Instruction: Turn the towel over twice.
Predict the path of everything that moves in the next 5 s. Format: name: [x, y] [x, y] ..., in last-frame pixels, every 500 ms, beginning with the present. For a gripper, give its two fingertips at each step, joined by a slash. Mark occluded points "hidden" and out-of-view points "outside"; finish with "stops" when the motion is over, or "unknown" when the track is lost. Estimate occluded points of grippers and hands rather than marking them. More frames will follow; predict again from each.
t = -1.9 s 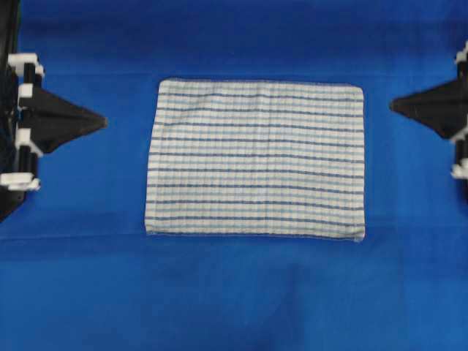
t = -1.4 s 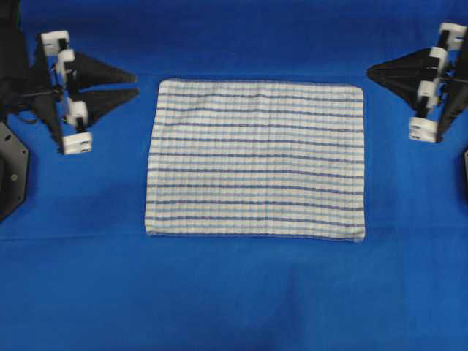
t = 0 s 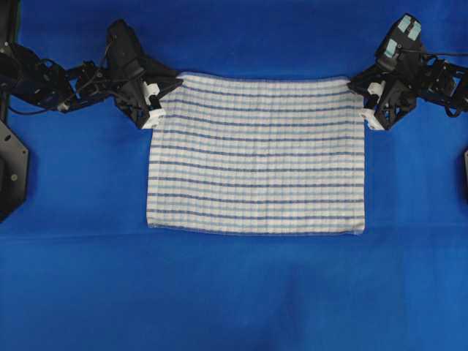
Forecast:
blue-striped white towel: [257, 156] [257, 150] [254, 90] [252, 45] [252, 26] [252, 49] [249, 97] [247, 145] [247, 149] [247, 156] [247, 159]
robot's left gripper: [173, 78]/[175, 83] [173, 73]/[174, 76] [167, 5]/[169, 8] outside outside [162, 30]/[163, 34] [154, 147]/[154, 151] [157, 207]/[156, 210] [160, 209]/[159, 215] [160, 189]/[152, 233] [153, 160]/[143, 211]
robot's right gripper: [351, 91]/[359, 80] [349, 77]/[357, 65] [353, 17]/[363, 5] outside outside [372, 29]/[380, 11] [354, 153]/[356, 136] [348, 214]/[347, 197] [349, 215]/[348, 198] [351, 229]/[347, 183] [362, 190]/[357, 137]

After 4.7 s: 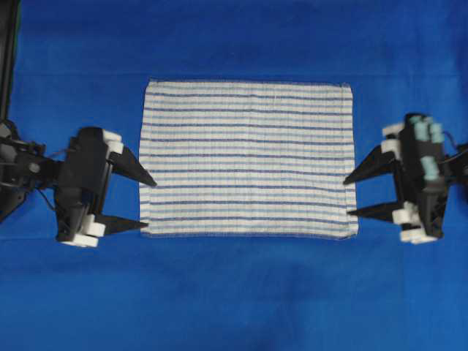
blue-striped white towel: [247, 159] [247, 159] [247, 159] [247, 159] [247, 159] [247, 158] [248, 140] [247, 97] [247, 55] [248, 28] [248, 54]
robot's left gripper: [159, 183]/[150, 230] [141, 151]/[131, 204] [145, 128]/[141, 179] [152, 84]/[161, 126] [156, 72]/[169, 107] [159, 83]/[162, 88] [161, 81]/[162, 84] [156, 26]/[158, 29] outside outside [154, 29]/[156, 34]
robot's right gripper: [353, 223]/[347, 174] [372, 175]/[368, 119] [358, 149]/[361, 97] [338, 109]/[353, 70] [337, 103]/[355, 71] [343, 98]/[351, 85] [344, 93]/[351, 80] [355, 26]/[364, 12] outside outside [360, 36]/[369, 17]

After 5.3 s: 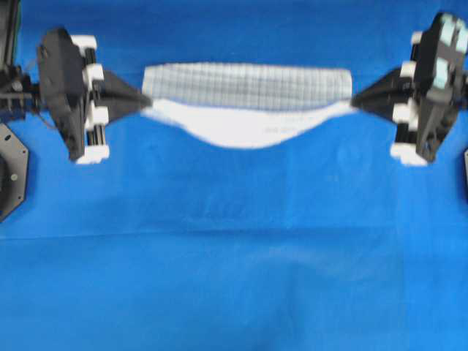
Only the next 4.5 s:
blue-striped white towel: [246, 99] [248, 134] [248, 146] [247, 158] [247, 165] stops
robot's left gripper: [155, 98]/[156, 103] [155, 189]/[154, 193] [151, 217]/[150, 221] [154, 208]/[148, 231] [159, 200]/[149, 238] [158, 158]/[151, 200] [113, 114]/[109, 160] [80, 118]/[78, 160] [79, 124]/[77, 164] [79, 124]/[77, 164]
robot's right gripper: [354, 111]/[358, 91] [349, 193]/[350, 175] [351, 218]/[350, 200] [351, 223]/[350, 202] [356, 240]/[352, 194] [362, 185]/[362, 132] [404, 137]/[412, 82] [414, 146]/[421, 97] [412, 144]/[418, 100] [412, 144]/[418, 100]

